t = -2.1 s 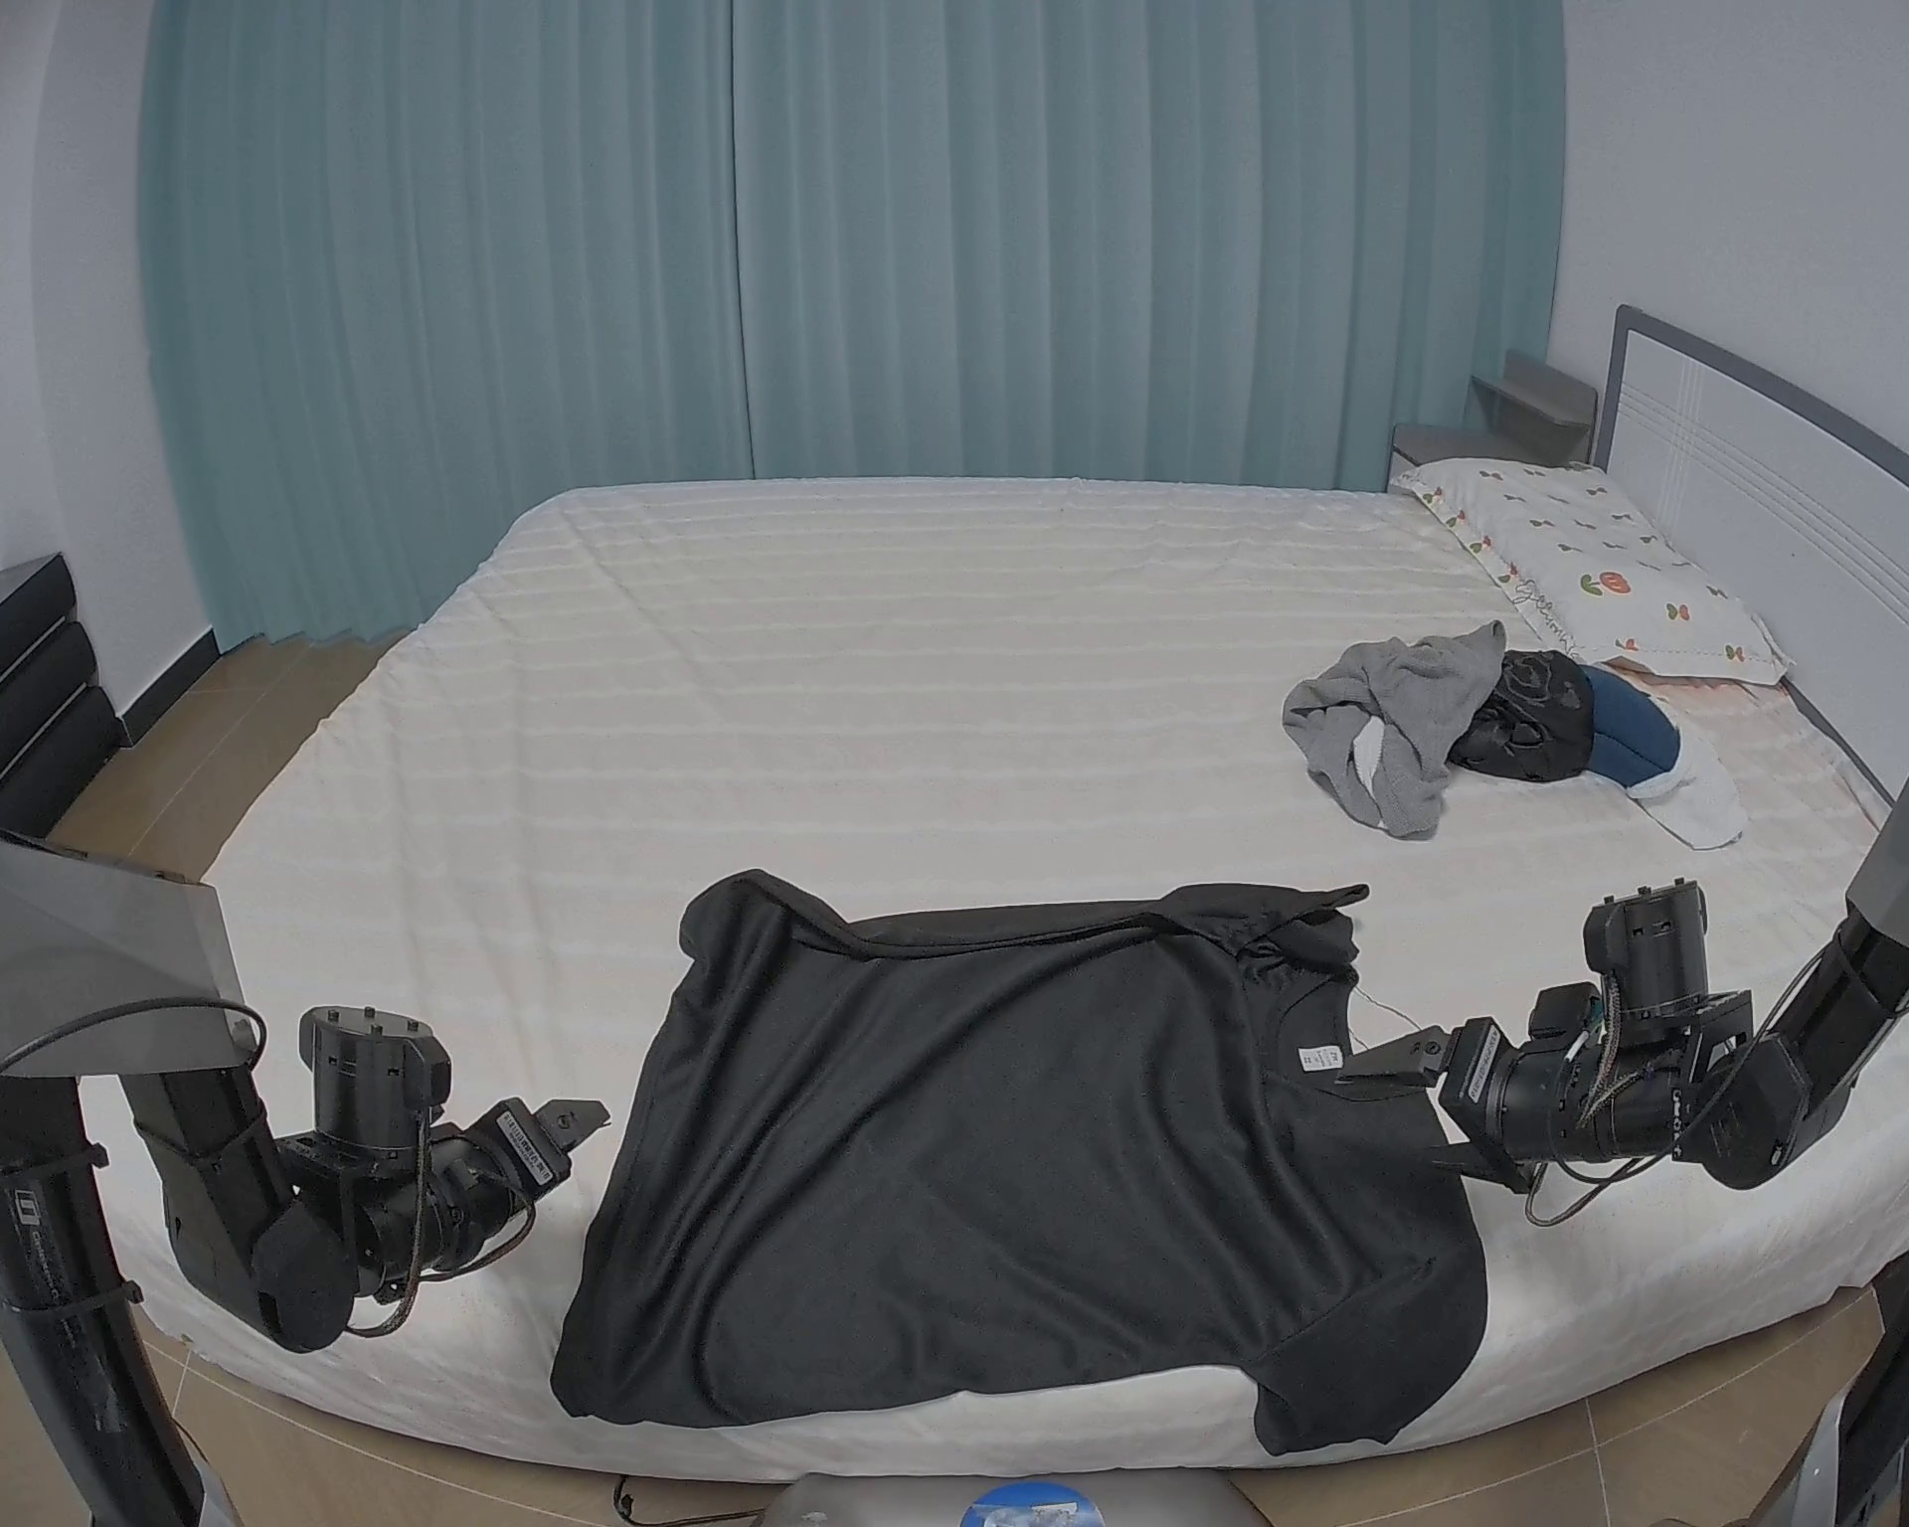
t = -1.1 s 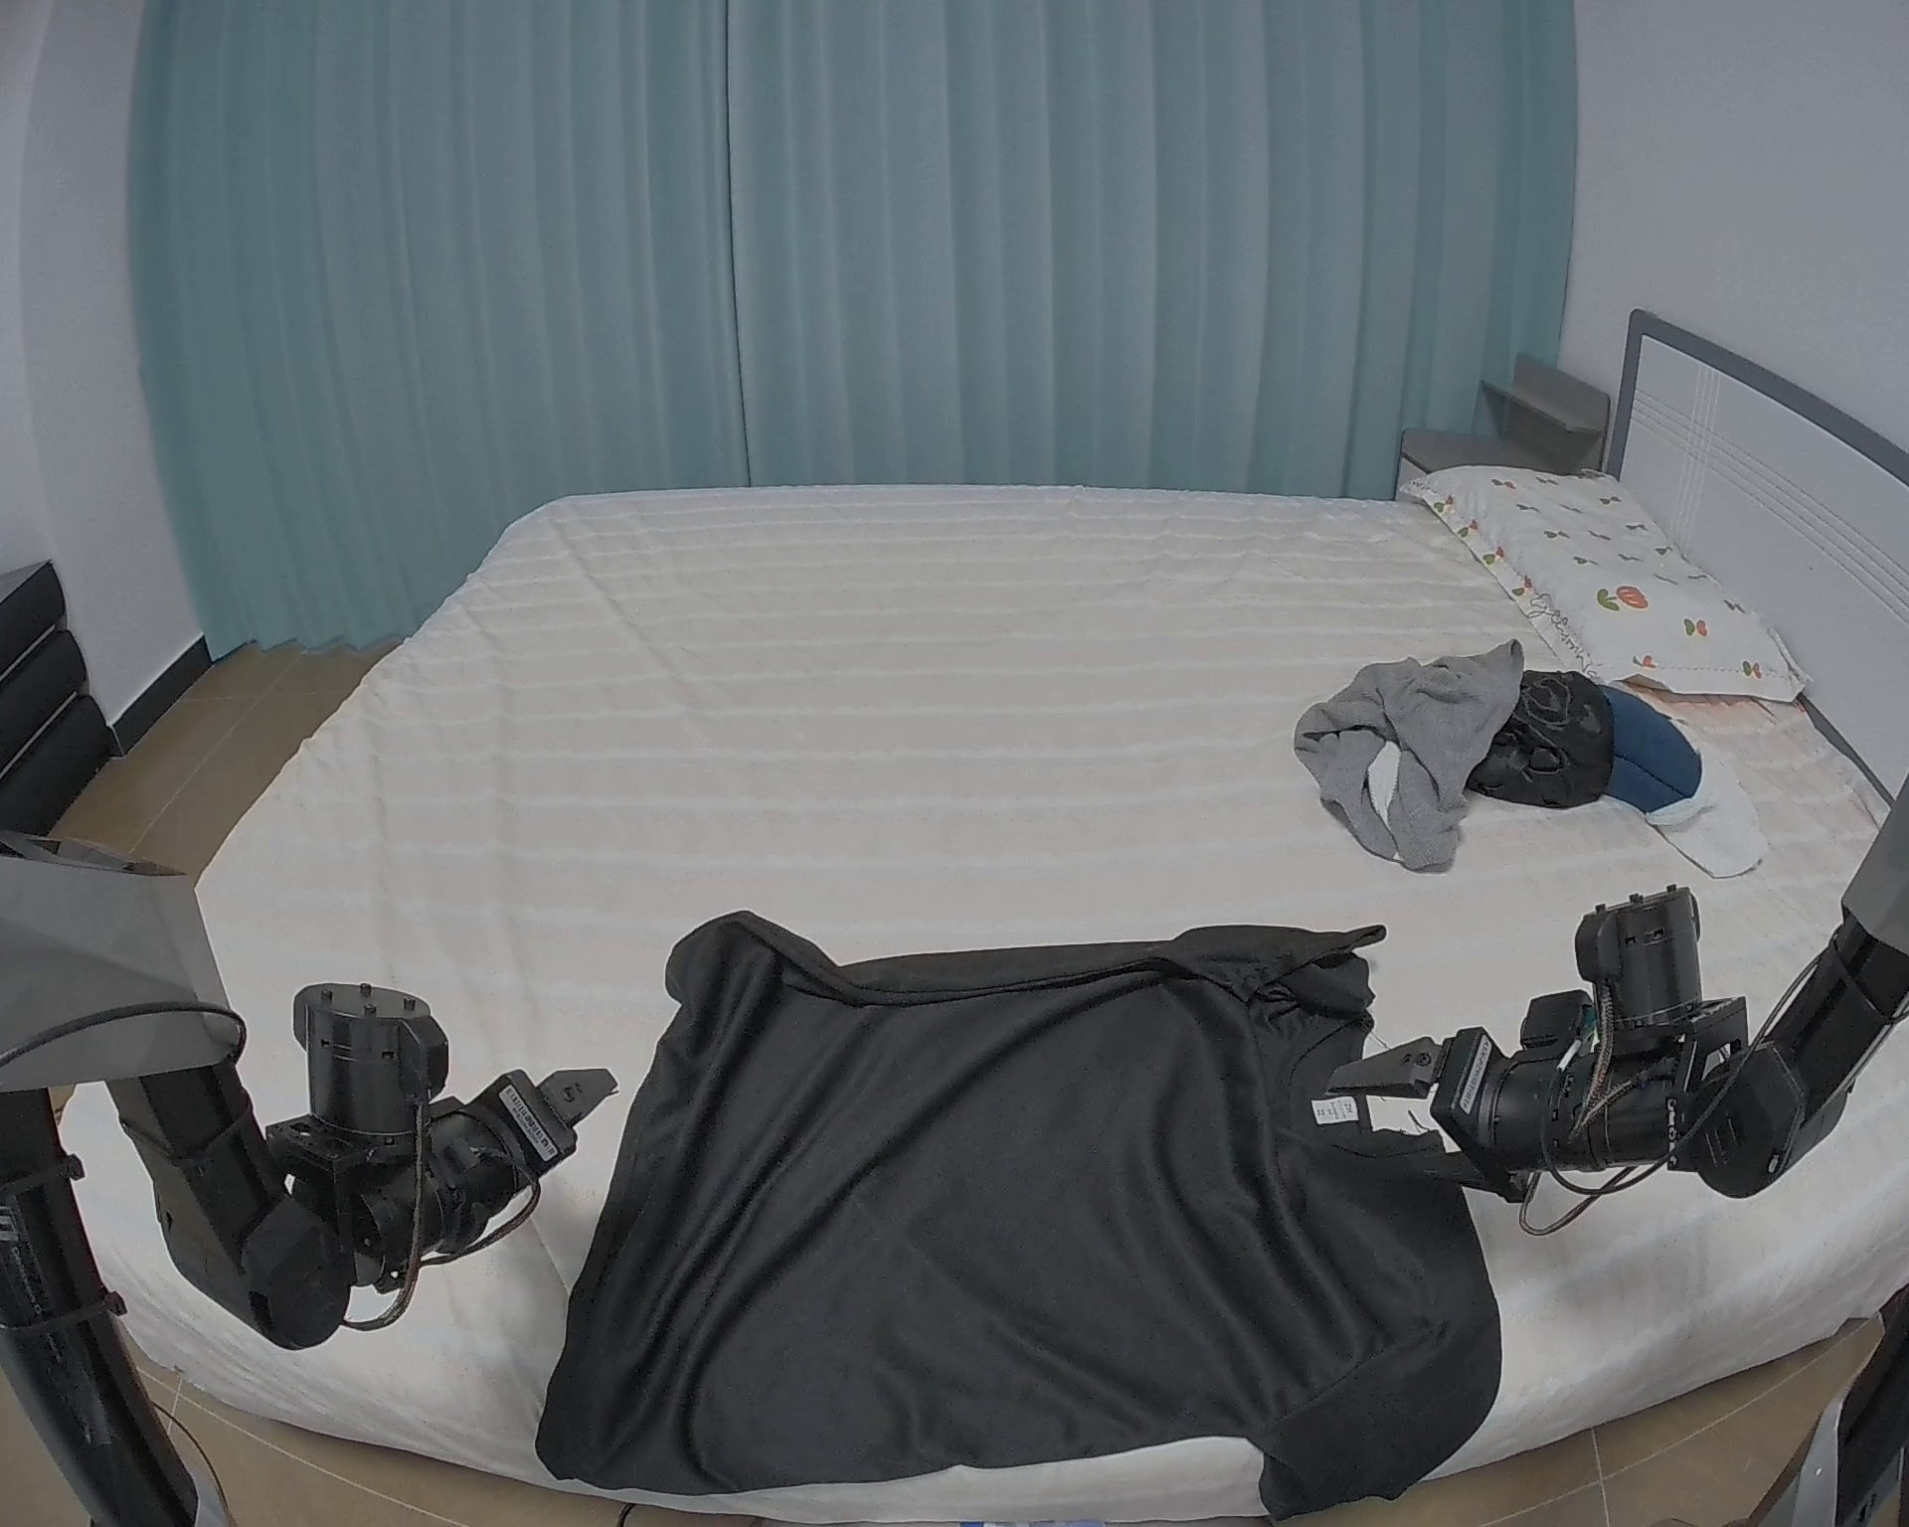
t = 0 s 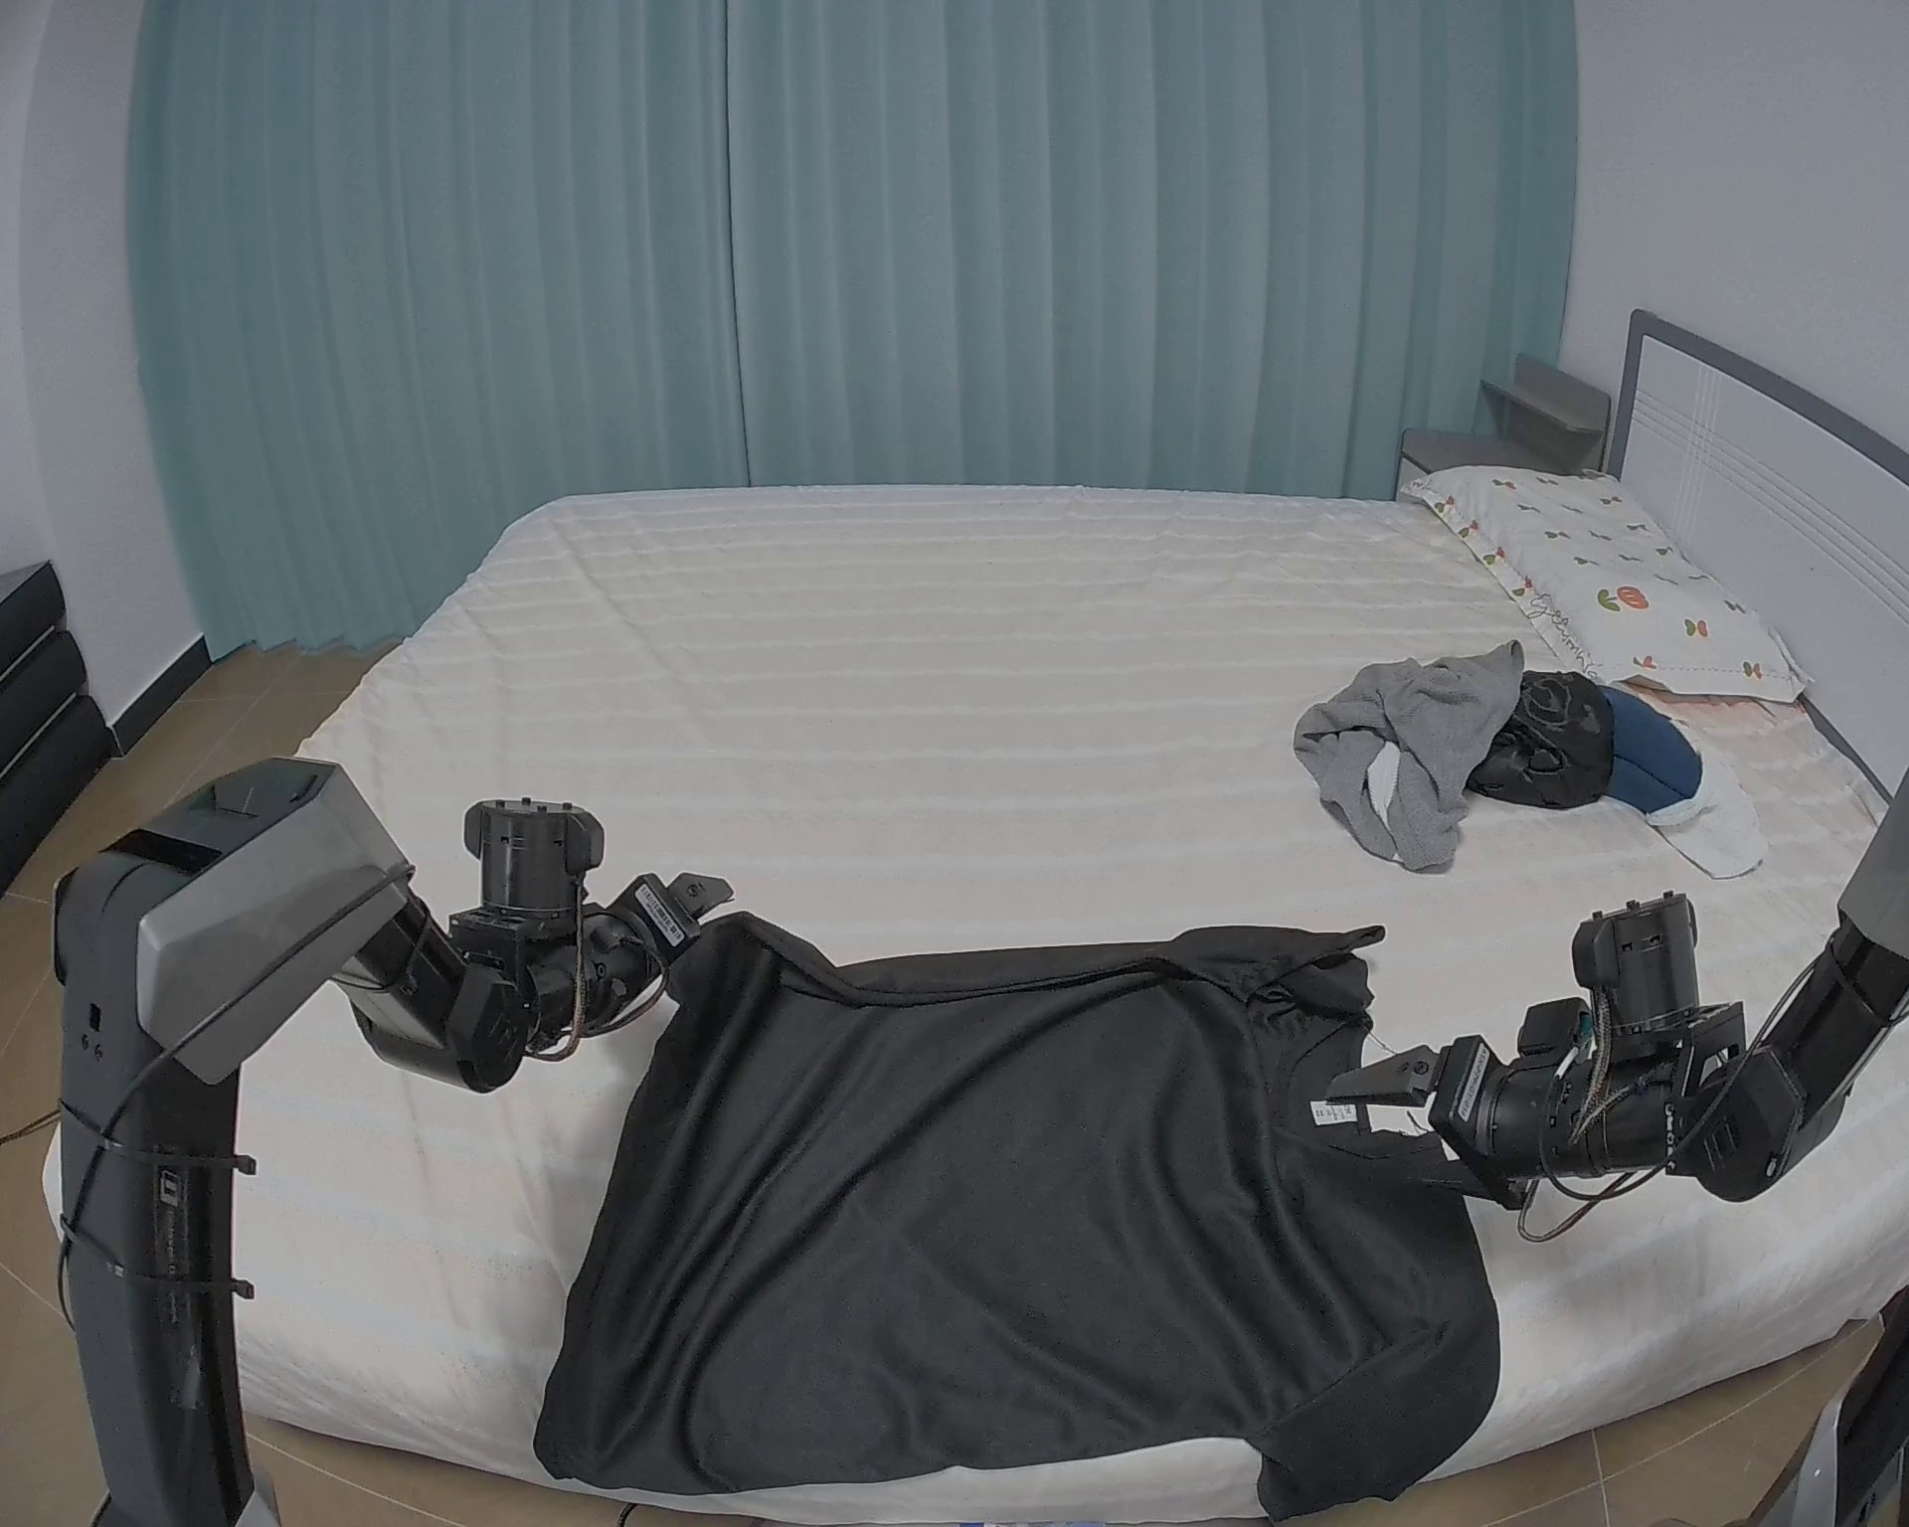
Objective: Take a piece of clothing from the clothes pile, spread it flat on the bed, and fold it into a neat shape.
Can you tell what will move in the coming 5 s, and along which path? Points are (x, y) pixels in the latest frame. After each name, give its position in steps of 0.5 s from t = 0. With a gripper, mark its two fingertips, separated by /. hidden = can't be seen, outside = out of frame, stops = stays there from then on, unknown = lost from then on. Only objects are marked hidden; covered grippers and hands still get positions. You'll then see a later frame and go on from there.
black T-shirt: (1023, 1223) (1023, 1223) (1017, 1214) (1017, 1212) (1015, 1204) (1012, 1192) (1011, 1192) (1012, 1173) (1013, 1148) (1013, 1142) (1012, 1165)
robot's left gripper: (642, 973)/(725, 894) (683, 958)/(687, 954) (655, 911)/(659, 906) (649, 913)/(653, 908) (648, 918)/(652, 913) (641, 884)/(645, 879) (641, 897)/(645, 892) (641, 912)/(645, 908) (611, 898)/(615, 895) (598, 870)/(602, 866) (603, 906)/(625, 892)
robot's right gripper: (1335, 1079)/(1413, 1158) (1333, 1033)/(1406, 1112) (1288, 921)/(1365, 1001) (1218, 884)/(1297, 957) (1257, 884)/(1261, 888) (1286, 794)/(1291, 799) (1295, 833)/(1363, 905) (1296, 873)/(1347, 926) (1346, 825)/(1350, 829) (1358, 773)/(1361, 778) (1348, 827)/(1353, 832)

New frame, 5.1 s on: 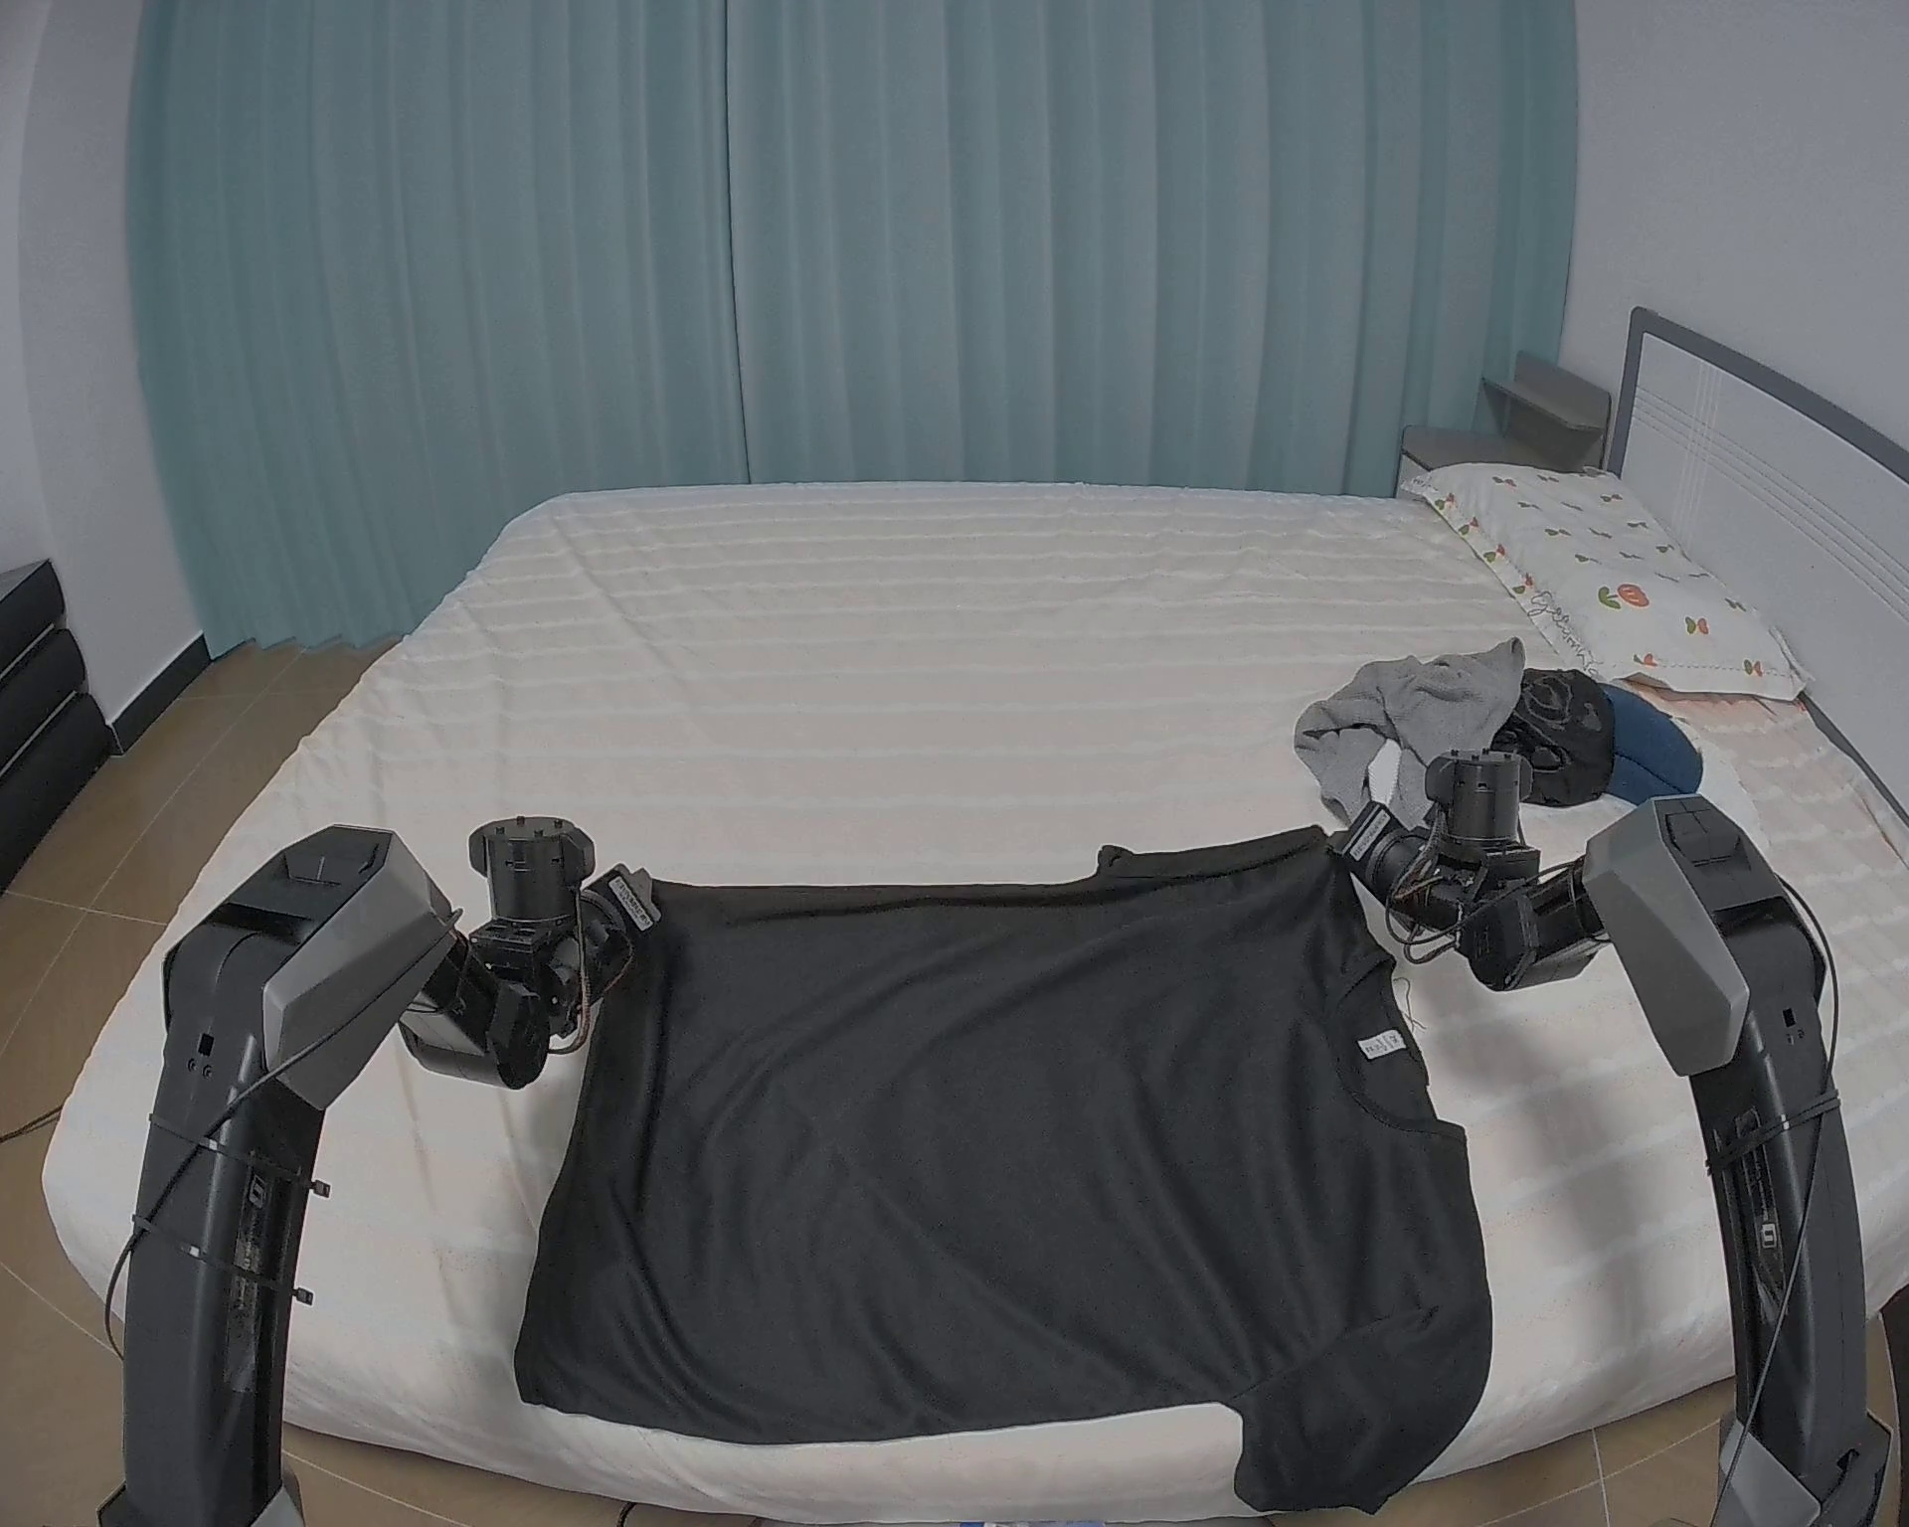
black T-shirt: (1011, 1169) (1011, 1172) (1011, 1172) (1008, 1146) (1004, 1119) (986, 1100) (944, 1090) (926, 1080) (923, 1070) stops
robot's left gripper: (588, 917)/(643, 880) (544, 916)/(634, 854) (504, 1008)/(600, 937) (516, 1159)/(601, 1068) (529, 1196)/(609, 1106) (539, 1208)/(623, 1120) (528, 1201)/(614, 1114) (472, 1215)/(567, 1138) (430, 1267)/(515, 1190) (448, 1270)/(531, 1195) (480, 1247)/(485, 1242)
robot's right gripper: (1343, 829)/(1358, 846) (1350, 840)/(1415, 916) (1408, 951)/(1476, 1035) (1438, 1048)/(1490, 1137) (1426, 1102)/(1480, 1188) (1426, 1103)/(1480, 1186) (1414, 1125)/(1473, 1202) (1407, 1135)/(1468, 1212) (1393, 1152)/(1455, 1225) (1385, 1159)/(1449, 1232) (1375, 1165)/(1440, 1236)

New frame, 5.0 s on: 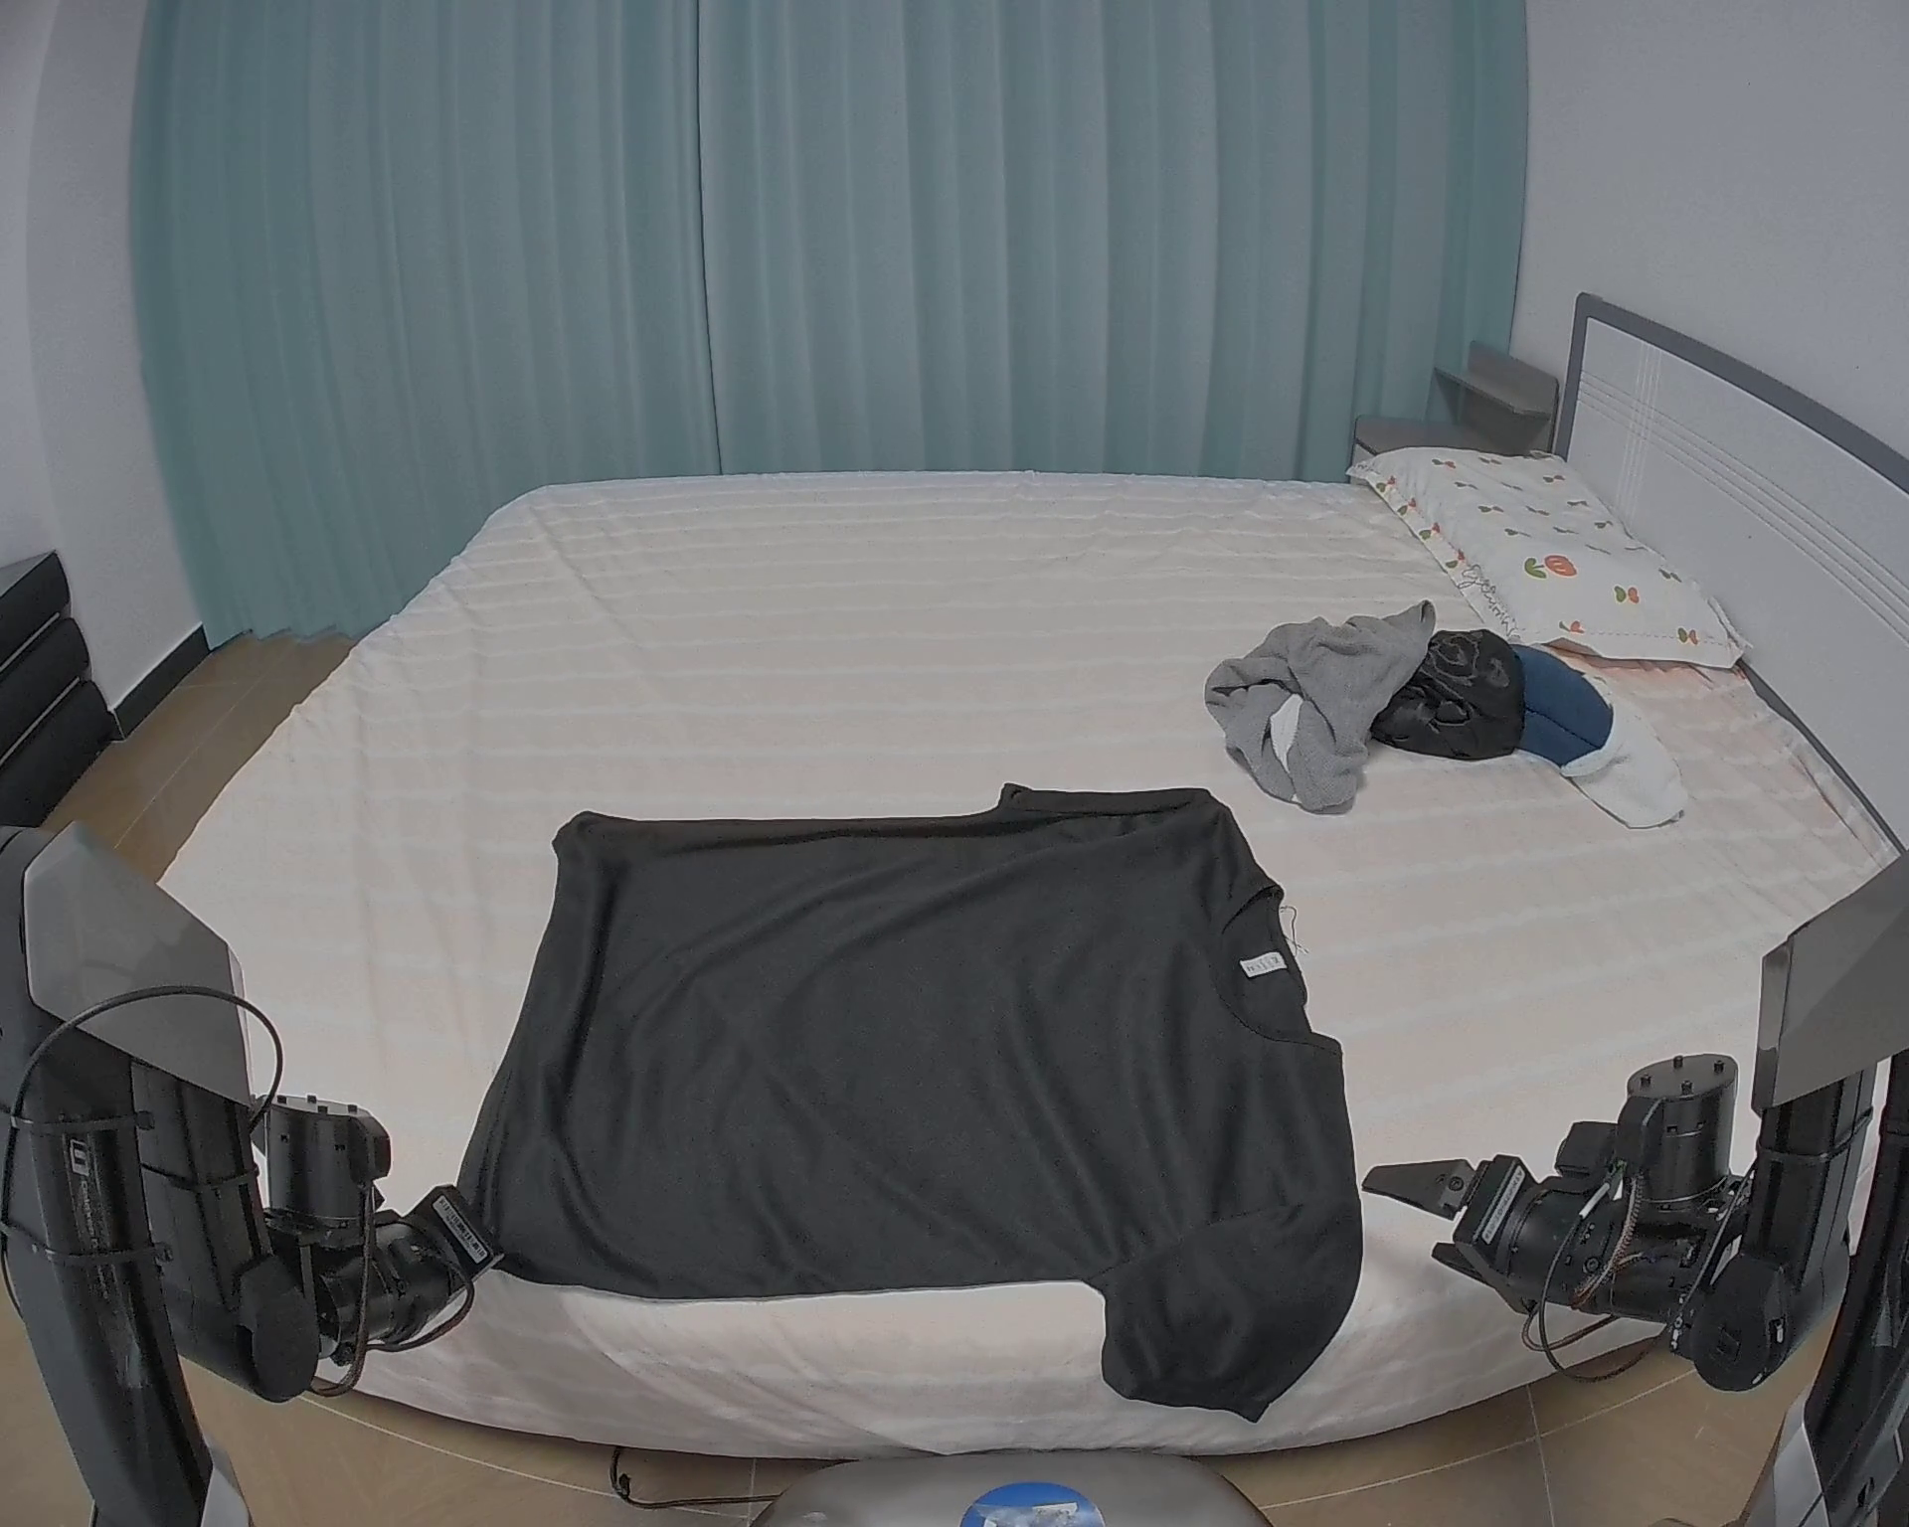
black T-shirt: (922, 1065) (919, 1065) (916, 1065) (924, 1073) (933, 1082) (937, 1091) (936, 1098) (934, 1100) (955, 1105) (1002, 1127) (999, 1186)
robot's left gripper: (480, 1247)/(485, 1242) (456, 1264)/(462, 1259) (458, 1266)/(463, 1261) (457, 1269)/(463, 1264) (458, 1277)/(463, 1272) (457, 1311)/(463, 1307) (433, 1315)/(500, 1273) (385, 1272)/(472, 1202) (367, 1259)/(448, 1185) (382, 1250)/(458, 1170) (386, 1178)/(458, 1091)
robot's right gripper: (1375, 1165)/(1440, 1236) (1321, 1197)/(1397, 1250) (1295, 1196)/(1369, 1242) (1374, 1249)/(1378, 1251) (1411, 1280)/(1415, 1283) (1423, 1308)/(1428, 1309) (1410, 1287)/(1437, 1295) (1399, 1221)/(1484, 1254) (1417, 1184)/(1500, 1220) (1420, 1166)/(1502, 1201) (1422, 1159)/(1503, 1194)

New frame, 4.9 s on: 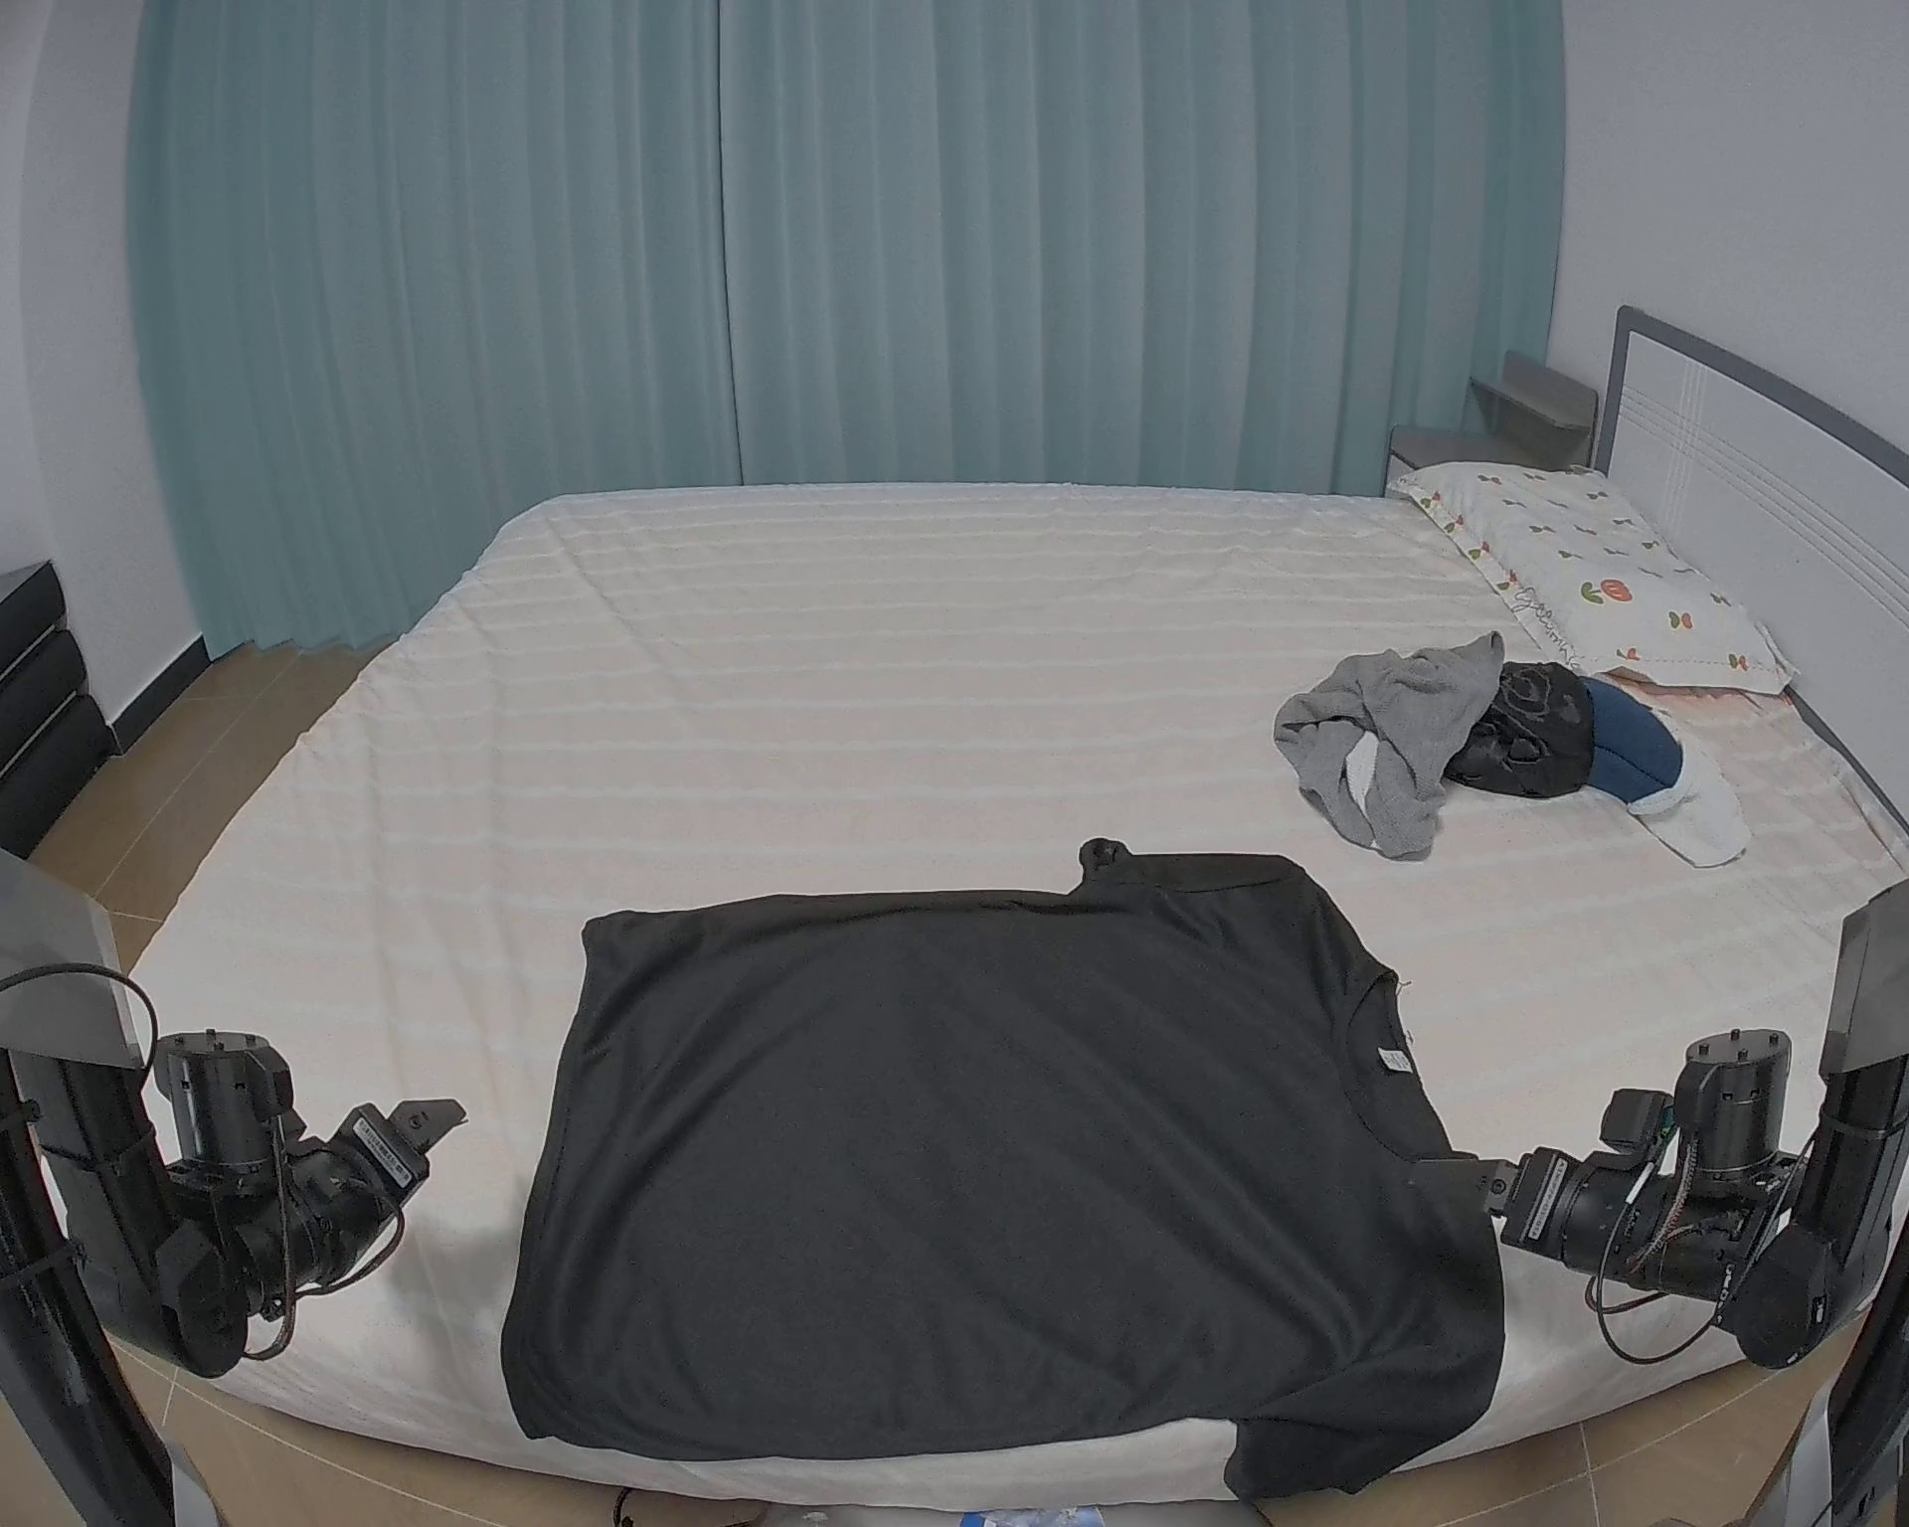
robot's left gripper: (385, 1200)/(457, 1114) (421, 1074)/(494, 986) (523, 928)/(598, 842) (578, 943)/(651, 866) (572, 951)/(645, 874) (584, 957)/(639, 901) (594, 904)/(598, 899) stops
robot's right gripper: (1423, 1158)/(1503, 1193) (1425, 1140)/(1500, 1184) (1423, 1138)/(1498, 1183) (1405, 1150)/(1481, 1194) (1400, 1154)/(1475, 1198) (1396, 1156)/(1472, 1198) (1397, 1116)/(1467, 1170) (1360, 1003)/(1430, 1061) (1331, 860)/(1409, 917) (1275, 859)/(1355, 907) (1291, 875)/(1316, 890)

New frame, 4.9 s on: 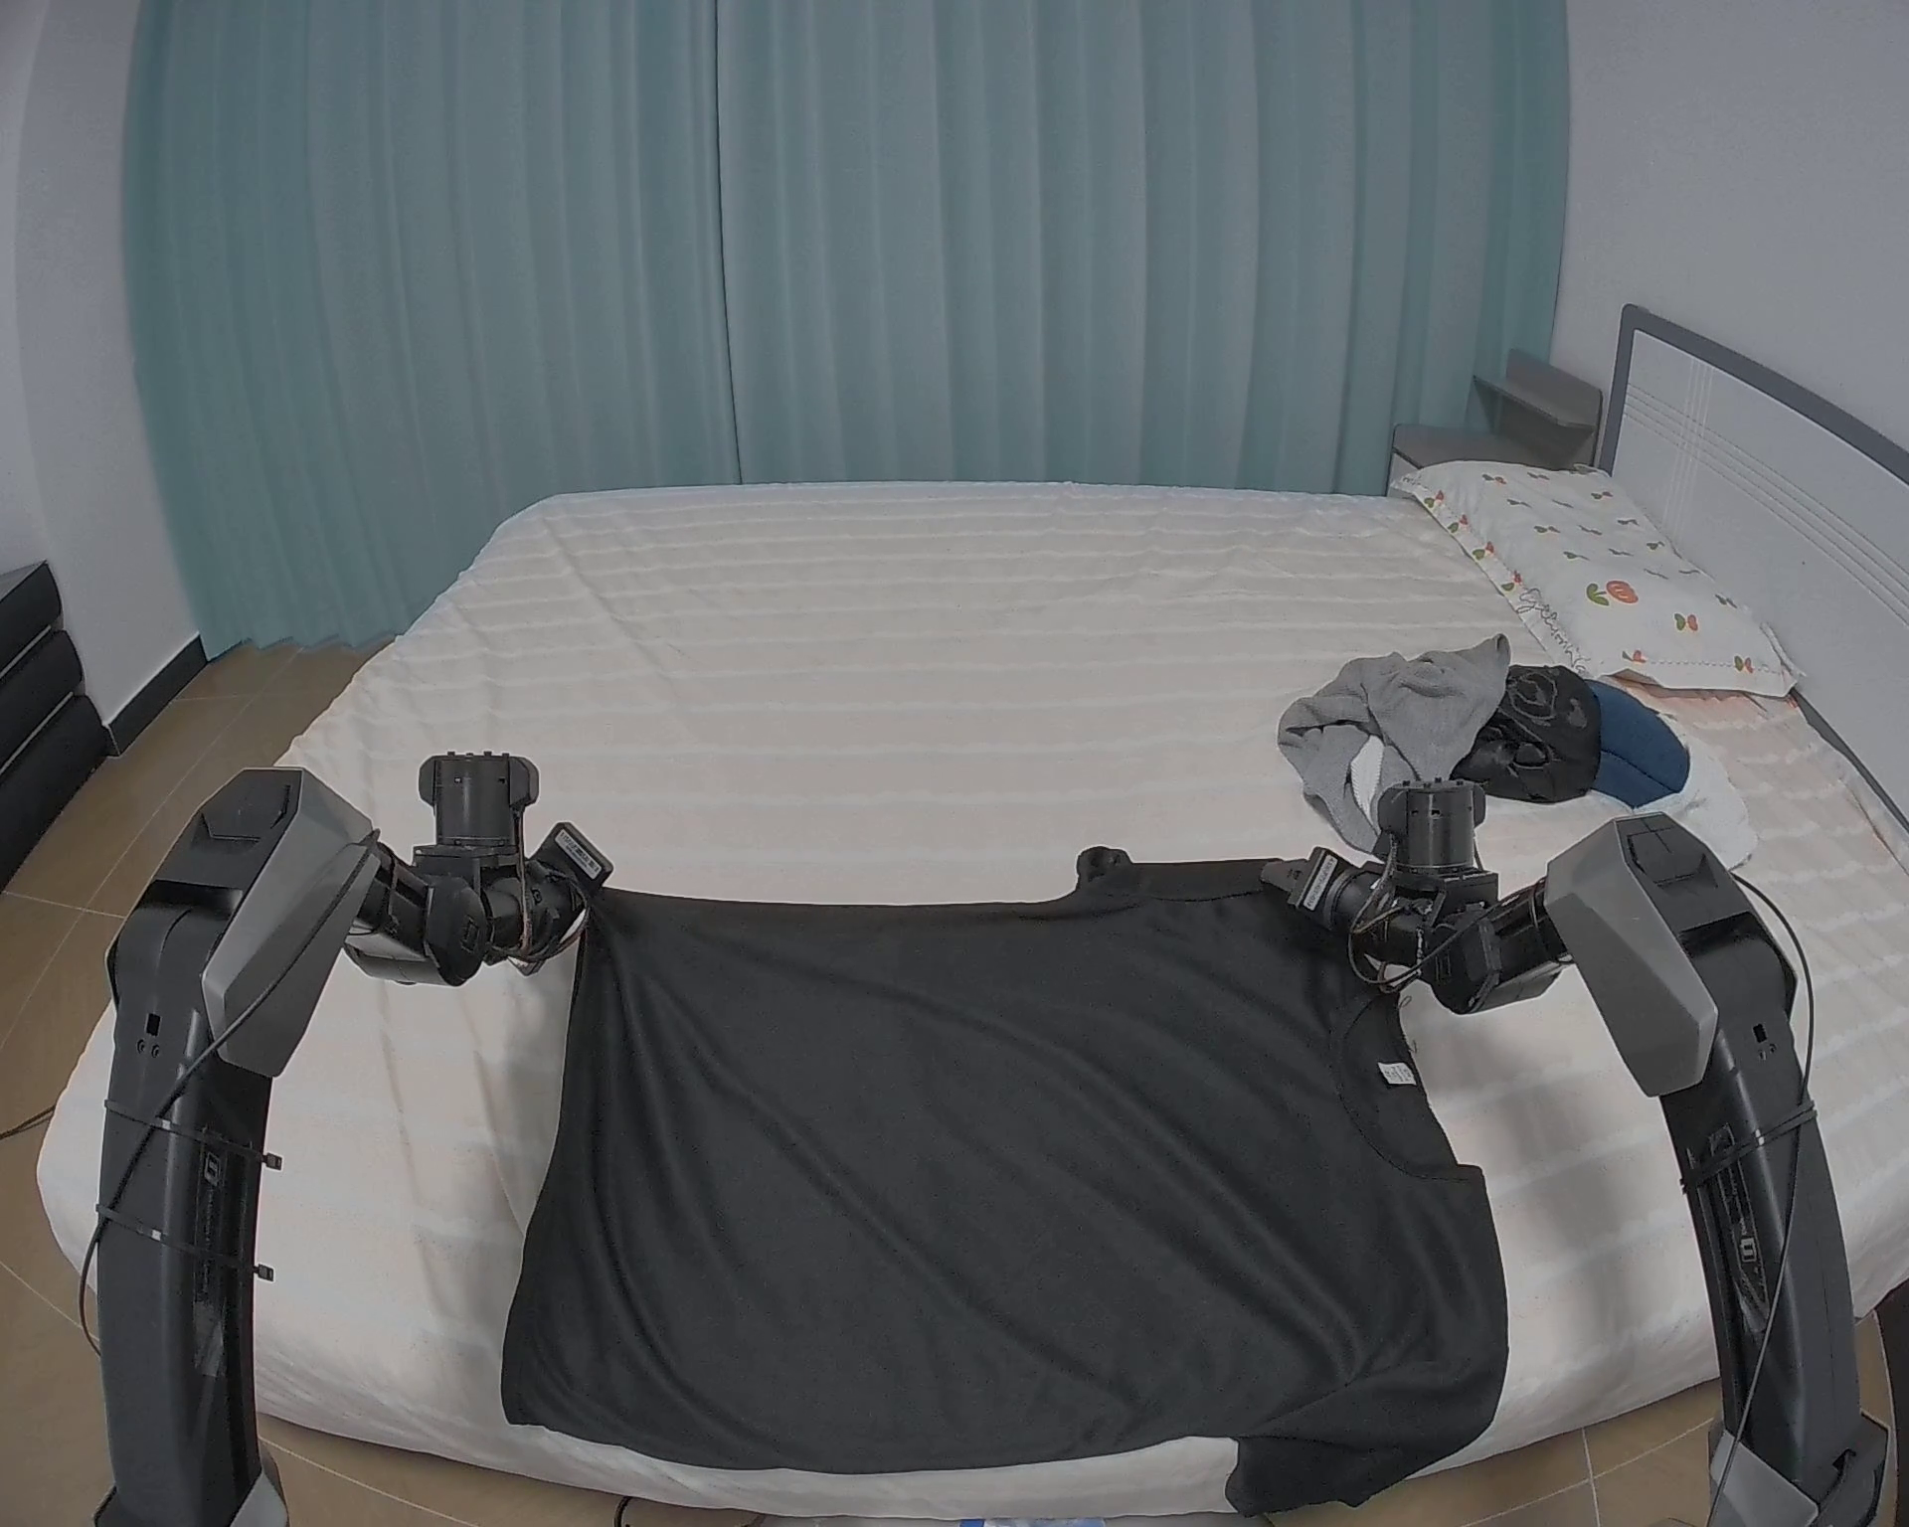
black T-shirt: (993, 1190) (999, 1172) (1005, 1154) (1003, 1169) (1002, 1172) (1002, 1172) (1002, 1147) (999, 1074) stops
robot's left gripper: (589, 893)/(593, 888) (589, 880)/(593, 876) (594, 880)/(598, 875) (574, 923)/(636, 848) (551, 918)/(613, 832) (519, 969)/(584, 870) (500, 1165)/(572, 1060) (520, 1191)/(588, 1086) (516, 1231)/(610, 1181) (522, 1247)/(623, 1201) (549, 1242)/(638, 1205)
robot's right gripper: (1273, 862)/(1331, 898) (1338, 844)/(1342, 847) (1346, 812)/(1350, 815) (1301, 819)/(1372, 870) (1336, 837)/(1413, 897) (1390, 950)/(1468, 1024) (1426, 1105)/(1498, 1175) (1430, 1140)/(1500, 1207) (1412, 1146)/(1484, 1210) stops

